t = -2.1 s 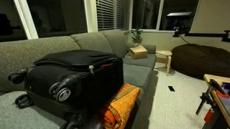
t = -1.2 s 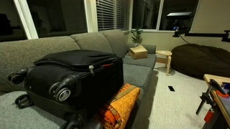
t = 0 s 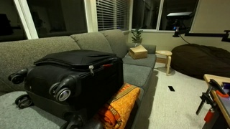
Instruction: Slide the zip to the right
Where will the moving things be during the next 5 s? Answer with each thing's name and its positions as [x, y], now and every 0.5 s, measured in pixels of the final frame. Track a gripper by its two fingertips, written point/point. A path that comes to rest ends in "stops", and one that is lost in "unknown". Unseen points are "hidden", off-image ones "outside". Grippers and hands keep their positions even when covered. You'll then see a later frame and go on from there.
black robot gripper: outside outside [161, 19]/[164, 19] [152, 21]/[156, 20] [146, 27]/[151, 25] [137, 38]/[143, 34] [126, 50]/[134, 44] [116, 66]/[127, 56] [105, 70]/[118, 60] [100, 72]/[114, 62] [96, 73]/[111, 63]

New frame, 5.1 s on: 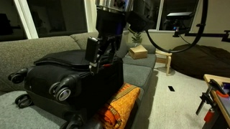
black robot gripper: [95, 73]/[110, 64] [92, 73]/[110, 63] [93, 76]/[111, 66] [92, 77]/[110, 66] [90, 76]/[108, 66] [89, 80]/[107, 69] [89, 82]/[107, 71] [89, 81]/[108, 70] [89, 79]/[107, 69] stops

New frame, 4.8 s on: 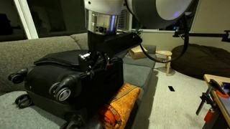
black robot gripper: [90, 78]/[106, 70] [87, 78]/[106, 68] [86, 78]/[105, 69] [86, 78]/[104, 69] [89, 76]/[100, 71] [93, 74]/[98, 72] [96, 73]/[98, 72] [98, 72]/[100, 70] [101, 70]/[103, 69] [102, 68]/[107, 66] [99, 68]/[109, 64]

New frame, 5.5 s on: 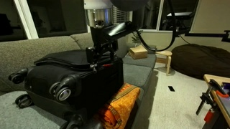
black robot gripper: [96, 67]/[112, 62] [93, 64]/[110, 59] [92, 67]/[109, 62] [93, 69]/[108, 64] [93, 72]/[107, 66] [95, 74]/[106, 68] [97, 74]/[105, 70] [100, 74]/[103, 72] stops

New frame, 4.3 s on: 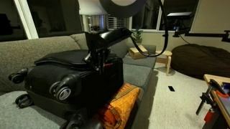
black robot gripper: [100, 74]/[102, 72] [101, 74]/[103, 72] [102, 73]/[104, 71] [104, 71]/[106, 70] [102, 72]/[110, 67] [96, 72]/[109, 64] [90, 71]/[106, 64] [88, 71]/[104, 64] [88, 72]/[104, 64] [88, 72]/[103, 65] [91, 73]/[106, 66]

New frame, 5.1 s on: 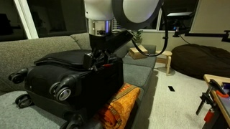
black robot gripper: [92, 73]/[106, 66] [95, 74]/[108, 68] [100, 77]/[107, 73] [98, 76]/[105, 71] [95, 75]/[106, 68] [95, 76]/[107, 68] [91, 77]/[103, 69] [89, 75]/[102, 67] [91, 72]/[100, 67] [93, 71]/[99, 68] [94, 71]/[98, 68]

